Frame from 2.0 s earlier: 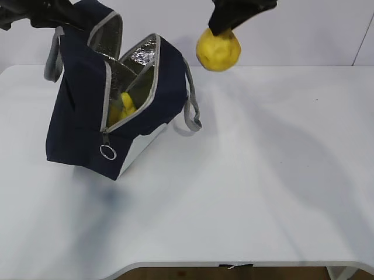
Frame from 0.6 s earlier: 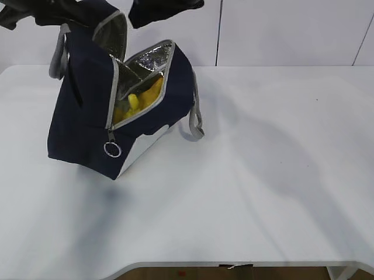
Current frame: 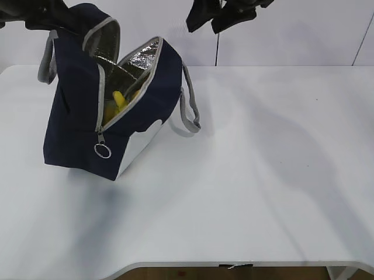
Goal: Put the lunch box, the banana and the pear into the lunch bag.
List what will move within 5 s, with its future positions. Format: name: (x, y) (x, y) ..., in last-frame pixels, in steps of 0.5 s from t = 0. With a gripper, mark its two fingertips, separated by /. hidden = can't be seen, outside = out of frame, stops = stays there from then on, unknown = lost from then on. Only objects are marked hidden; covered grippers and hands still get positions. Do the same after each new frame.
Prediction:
navy lunch bag: (110, 96) (110, 96) (129, 90) (148, 85) (168, 79) (205, 88) (227, 100) (226, 104) (223, 110) (222, 114) (221, 114)
yellow pear: (136, 98) hidden hidden hidden (176, 58) (211, 64) (229, 75) (230, 79) (230, 83) (230, 89) (229, 90)
yellow banana: (116, 108) (116, 108) (136, 104) (155, 99) (175, 95) hidden hidden hidden hidden (234, 120) (234, 120)
robot's left gripper: (79, 30)/(79, 30) (77, 31)/(77, 31) (77, 31)/(77, 31) (91, 24)/(91, 24) (140, 24)/(140, 24) (191, 19)/(191, 19) (210, 40)/(210, 40) (210, 43)/(210, 43) (207, 57)/(213, 54) (197, 50)/(216, 40) (156, 24)/(177, 15)
robot's right gripper: (191, 28)/(213, 30) (173, 53)/(192, 59) (170, 77)/(177, 80) (168, 69)/(168, 69) (205, 28)/(205, 28) (245, 43)/(246, 43) (260, 50)/(260, 50) (258, 57)/(258, 57) (253, 60)/(261, 57) (246, 53)/(268, 47) outside

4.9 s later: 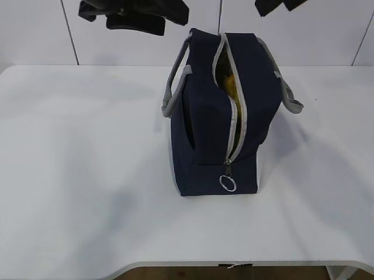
robot's left gripper: (165, 27)/(185, 17) (62, 6)/(83, 8) outside outside stops
robot's right gripper: (261, 10)/(286, 5) outside outside outside stops

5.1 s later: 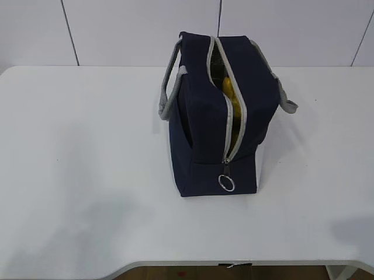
robot's right gripper: outside outside outside outside outside outside outside (352, 197)/outside (287, 189)/(303, 167) (251, 195)/(263, 176) (232, 202)/(243, 184)

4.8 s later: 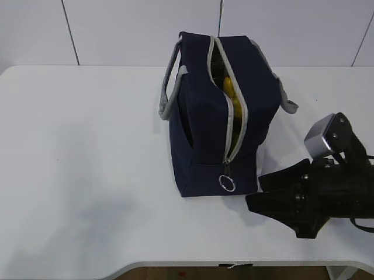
navy lunch bag: (221, 114) (221, 114) (221, 114) (221, 113) (221, 112) (219, 111) (213, 105) (208, 107) (207, 108) stops
robot's left gripper: outside outside outside outside outside outside outside outside outside (30, 90)/(40, 92) (122, 79)/(133, 84)
robot's right gripper: (244, 199)/(256, 182) (225, 200)/(236, 182) (220, 186)/(227, 177) (224, 192)/(225, 192) (234, 168)/(234, 167) (228, 113)/(228, 113) (218, 52)/(218, 52) (211, 43)/(211, 43) (209, 46)/(209, 46) (208, 49)/(208, 49) (206, 54)/(207, 54)

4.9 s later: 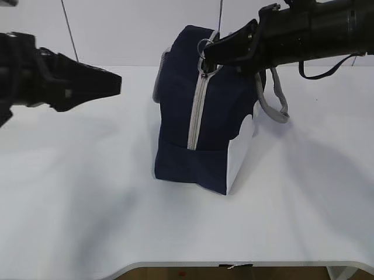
navy lunch bag: (206, 110) (206, 110) (206, 110) (207, 110) (207, 108) (205, 107) (202, 108) (201, 111) (200, 114) (197, 116) (193, 118)
robot's left gripper: (109, 78)/(120, 83) (151, 80)/(163, 83) (159, 78)/(170, 81) (173, 93)/(180, 95) (179, 95)/(180, 95) (181, 97)/(182, 97) (186, 109)/(186, 110) (187, 117)/(187, 117) (187, 125)/(187, 125) (158, 107)/(158, 107) (151, 104)/(151, 104)
robot's right gripper: (207, 54)/(207, 54) (206, 54)/(207, 54) (207, 53)/(207, 53) (206, 52)/(206, 52) (205, 41)/(205, 41) outside outside (206, 2)/(206, 2) (214, 2)/(214, 2) (233, 25)/(233, 25) (231, 34)/(231, 34)

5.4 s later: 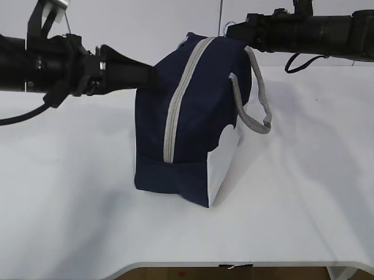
navy lunch bag: (192, 119) (192, 119) (192, 119) (192, 119) (193, 119) (198, 117) (203, 116) (203, 114) (198, 112) (196, 109) (194, 105)
robot's left gripper: (146, 80)/(158, 78) outside (172, 11)/(188, 9) (182, 29)/(199, 26) (195, 35)/(200, 34) (205, 35)/(207, 35) (209, 22)/(210, 22) (213, 15)/(214, 15) (212, 16)/(213, 16) (211, 11)/(213, 11) (209, 9)/(210, 9)
robot's right gripper: (231, 32)/(231, 32) (230, 33)/(230, 33) (230, 33)/(230, 33) (230, 33)/(230, 33) (230, 33)/(230, 33) (230, 33)/(230, 33) (232, 36)/(232, 36) (232, 50)/(232, 50) (229, 62)/(229, 62) (222, 52)/(230, 57) outside/(238, 4)

